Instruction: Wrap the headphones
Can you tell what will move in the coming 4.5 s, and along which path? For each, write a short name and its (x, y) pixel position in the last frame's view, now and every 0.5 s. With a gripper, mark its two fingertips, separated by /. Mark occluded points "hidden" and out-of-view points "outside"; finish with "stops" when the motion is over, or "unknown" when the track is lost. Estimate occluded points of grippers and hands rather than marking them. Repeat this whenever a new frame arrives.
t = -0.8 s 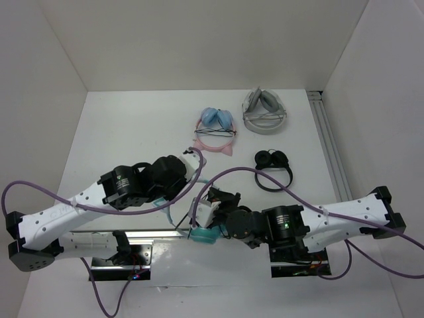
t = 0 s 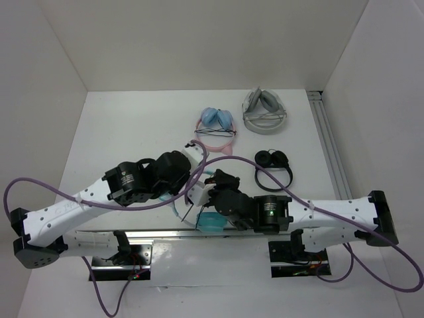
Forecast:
teal cat-ear headphones: (193, 203) (193, 207) (193, 207) (188, 192) (178, 162) (168, 142) (161, 128) (159, 119) stops
robot's left gripper: (182, 178)/(183, 179) (179, 178)/(180, 179) (174, 186)/(175, 186) (170, 174)/(171, 175) (151, 157)/(152, 157) (138, 142)/(139, 142) (138, 135)/(139, 135) (137, 127)/(141, 125) (129, 127)/(146, 119) (93, 102)/(116, 88)
robot's right gripper: (216, 172)/(217, 170) (225, 166)/(229, 158) (232, 161)/(238, 151) (233, 149)/(248, 140) (235, 157)/(254, 149) (234, 162)/(254, 153) (234, 164)/(254, 155) (230, 169)/(250, 159) (225, 173)/(246, 162) (224, 175)/(250, 164)

